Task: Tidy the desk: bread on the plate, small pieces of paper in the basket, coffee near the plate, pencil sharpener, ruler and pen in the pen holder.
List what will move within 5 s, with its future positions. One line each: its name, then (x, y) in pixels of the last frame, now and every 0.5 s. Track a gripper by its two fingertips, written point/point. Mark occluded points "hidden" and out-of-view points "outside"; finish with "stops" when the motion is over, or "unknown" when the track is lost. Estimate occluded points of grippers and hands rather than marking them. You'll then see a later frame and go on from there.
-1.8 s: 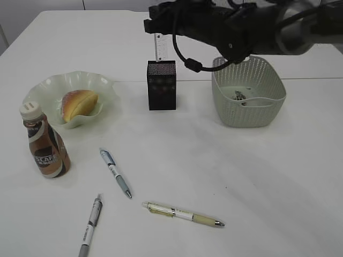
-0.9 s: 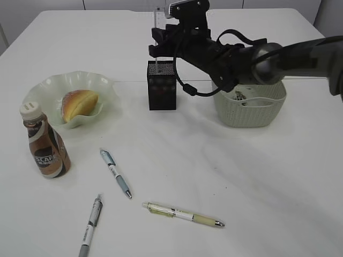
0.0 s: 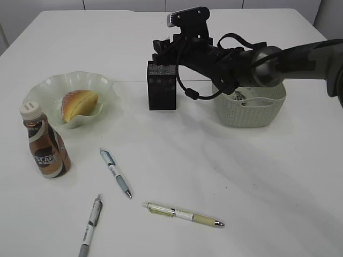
clear plastic ruler: (164, 65) (166, 81) (166, 82) hidden hidden hidden hidden hidden (166, 82) stops
robot's right gripper: (160, 45)/(176, 40) (171, 9)/(191, 5) outside (186, 58)/(211, 48) (161, 127)/(179, 114) (152, 161)/(167, 148) (167, 173)/(176, 157) (163, 191)/(169, 169) (172, 212)/(178, 189) stops

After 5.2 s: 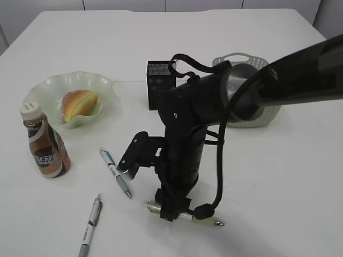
yellow-green pen: (183, 214) (183, 214) (183, 214) (186, 214) (183, 197) (172, 152) (161, 107) (153, 72) (151, 53) (149, 35) (152, 38)
robot's right gripper: (171, 214)/(177, 192) (172, 220)/(178, 198) (173, 222)/(179, 199) (176, 214)/(178, 209) (177, 208)/(179, 205) (162, 170)/(166, 168) (157, 112)/(161, 110) (163, 64)/(166, 62) (153, 22)/(157, 21) (150, 26)/(153, 25) (155, 32)/(158, 31)

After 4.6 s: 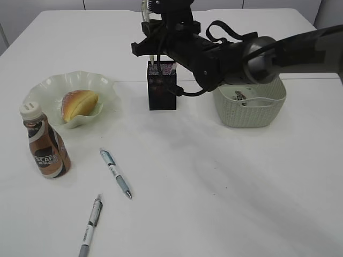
yellow-green pen: (148, 31) (153, 40) (158, 48) (160, 69) (161, 74) (163, 77) (165, 80) (165, 80) (165, 80) hidden hidden
robot's right gripper: (151, 27)/(154, 26) (158, 31)/(161, 30) (159, 42)/(162, 41) (158, 49)/(165, 46) (155, 49)/(170, 45) (168, 29)/(184, 26) (152, 60)/(170, 58) (126, 105)/(144, 101) (103, 134)/(121, 129) (104, 158)/(121, 153) (102, 162)/(118, 157)

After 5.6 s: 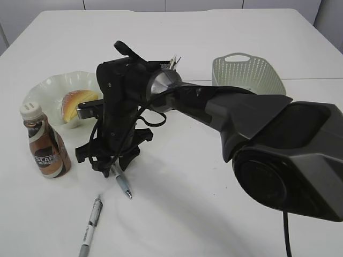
blue pen: (116, 173) (118, 172) (120, 171) (121, 169) (125, 164) (122, 142) (119, 101) (105, 31) (106, 0) (120, 0) (134, 0)
robot's right gripper: (106, 172)/(122, 166) (114, 168)/(124, 164) (115, 168)/(124, 164) (119, 166)/(123, 164) (123, 163)/(126, 161) (121, 140)/(124, 138) (119, 102)/(122, 100) outside outside outside outside

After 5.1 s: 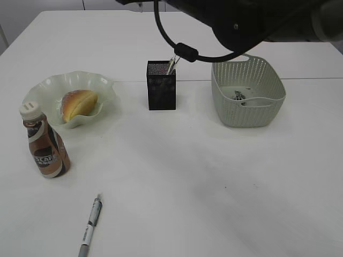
blue pen: (137, 0) (147, 9) (151, 23) (154, 35) (156, 40) (159, 44) (158, 60) (156, 77) stops
robot's left gripper: outside outside outside outside outside outside outside outside outside outside (8, 176)/(31, 182)
robot's right gripper: outside (150, 3)/(154, 2) (155, 23)/(158, 22) (156, 32)/(159, 31) (165, 34)/(168, 34) (163, 45)/(166, 45) (160, 49)/(170, 47) (157, 42)/(172, 39) outside outside (260, 39)/(281, 38)

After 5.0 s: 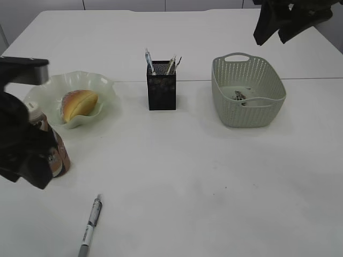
grey pen: (90, 229) (90, 229) (90, 229) (90, 229) (90, 229) (90, 229) (93, 229) (103, 221) (113, 203) (116, 195) (116, 194)
robot's left gripper: (17, 178)/(40, 183) (74, 203)/(93, 203) (78, 203)/(97, 203) (76, 221)/(94, 221) (83, 223)/(96, 223) (86, 230)/(98, 230) (90, 231)/(94, 232) (105, 211)/(109, 211) (116, 192)/(119, 192) (119, 182)/(122, 182) (119, 181)/(124, 182)

